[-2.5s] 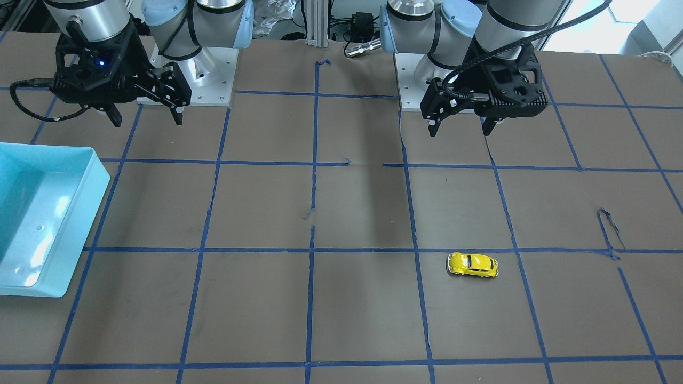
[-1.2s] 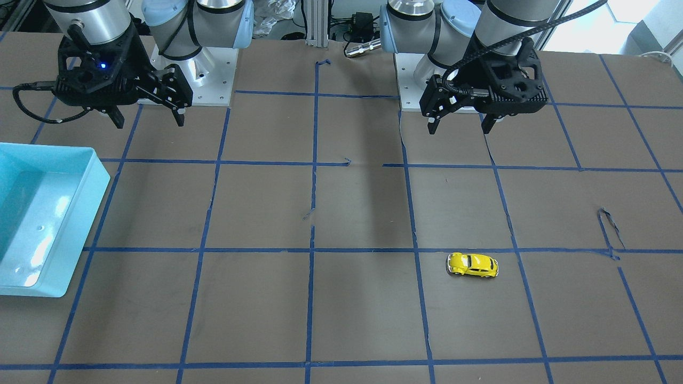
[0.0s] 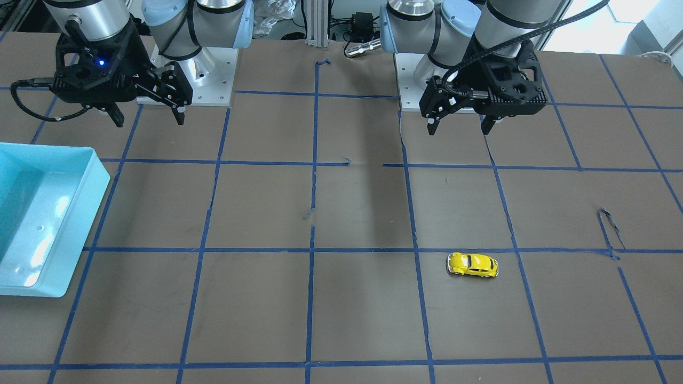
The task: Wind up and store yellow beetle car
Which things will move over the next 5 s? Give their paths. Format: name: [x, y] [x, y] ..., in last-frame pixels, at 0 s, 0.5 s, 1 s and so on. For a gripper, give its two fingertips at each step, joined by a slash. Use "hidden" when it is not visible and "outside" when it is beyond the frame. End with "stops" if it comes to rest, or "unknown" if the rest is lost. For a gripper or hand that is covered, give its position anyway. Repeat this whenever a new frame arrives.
robot's left gripper: [480, 131]/[432, 132] [481, 131]/[432, 132] [480, 132]/[431, 132] [480, 154]/[431, 141] [501, 209]/[467, 177] [497, 251]/[487, 212] [483, 279]/[484, 242] [476, 279]/[477, 244] [475, 275]/[475, 248] [475, 271]/[475, 255] [477, 272]/[475, 256]

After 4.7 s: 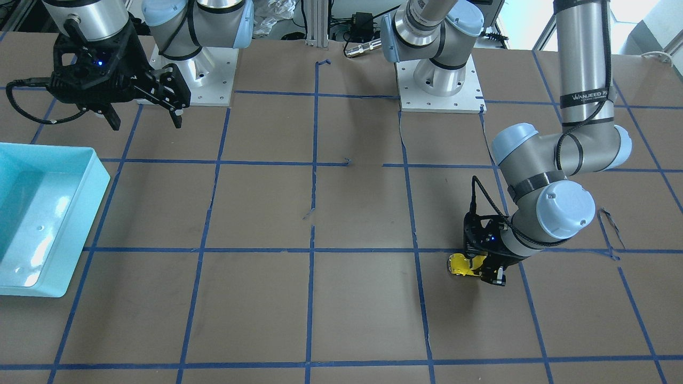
yellow beetle toy car: [473, 265] [473, 266] [475, 266] [477, 266] [483, 266] [489, 266] [495, 265] [500, 265] [505, 265] [510, 265] [514, 265]
robot's left gripper: [476, 272]/[476, 255] [477, 272]/[475, 256] [477, 272]/[475, 256] [478, 272]/[477, 256] [484, 272]/[482, 256] [491, 272]/[489, 256] [498, 272]/[496, 256] [501, 272]/[499, 256] [508, 271]/[505, 255] [514, 271]/[511, 255] [519, 271]/[516, 255]

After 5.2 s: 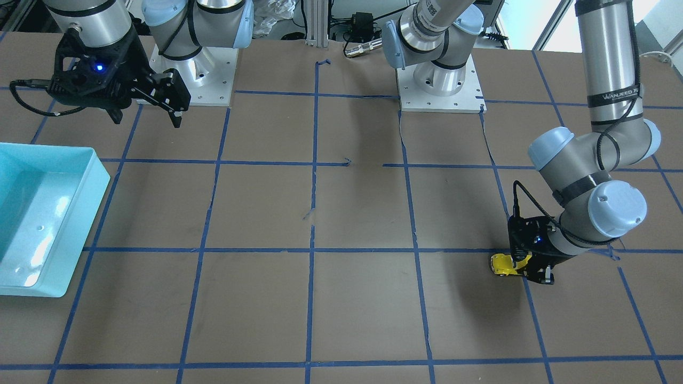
yellow beetle toy car: [516, 265] [483, 264] [449, 263] [395, 262] [324, 260] [253, 259] [219, 258] stops
robot's left gripper: [519, 271]/[516, 255] [520, 275]/[517, 253] [525, 282]/[520, 245] [525, 280]/[518, 242] [517, 261]/[500, 223] [502, 215]/[465, 186] [496, 159]/[447, 143] [484, 131]/[432, 128] [470, 124]/[418, 122] stops
robot's right gripper: [177, 123]/[123, 120] [177, 124]/[123, 120] [176, 124]/[122, 121] [176, 124]/[122, 121] [176, 124]/[122, 121] [176, 124]/[122, 121] [176, 124]/[122, 121] [179, 127]/[125, 126] [183, 145]/[130, 158] [188, 185]/[141, 210] [209, 213]/[176, 245]

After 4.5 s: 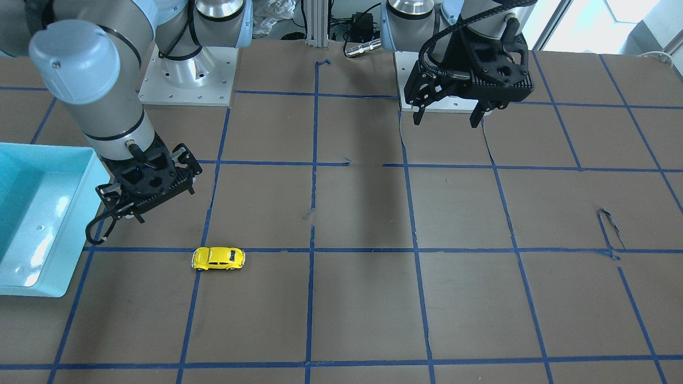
yellow beetle toy car: [219, 258] [219, 258] [219, 258] [218, 259] [216, 259] [209, 259] [129, 242] [49, 224] [31, 209] [30, 211] [37, 229]
robot's right gripper: [189, 187]/[142, 212] [210, 213]/[178, 246] [224, 228]/[206, 264] [230, 241]/[215, 277] [230, 245]/[218, 274] [223, 250]/[215, 268] [158, 231]/[146, 250] [58, 215]/[42, 236] [23, 198]/[9, 218] [39, 203]/[28, 222] [40, 214]/[29, 234]

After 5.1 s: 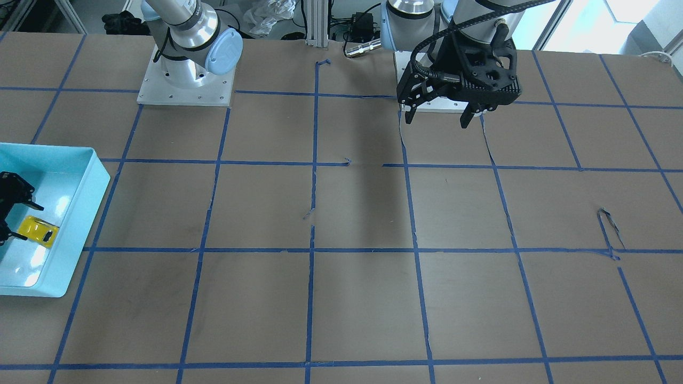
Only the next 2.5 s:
robot's right gripper: [40, 213]/[27, 235] [22, 194]/outside [19, 165]/outside [61, 151]/[6, 155] [162, 152]/[111, 150] [195, 147]/[144, 144]

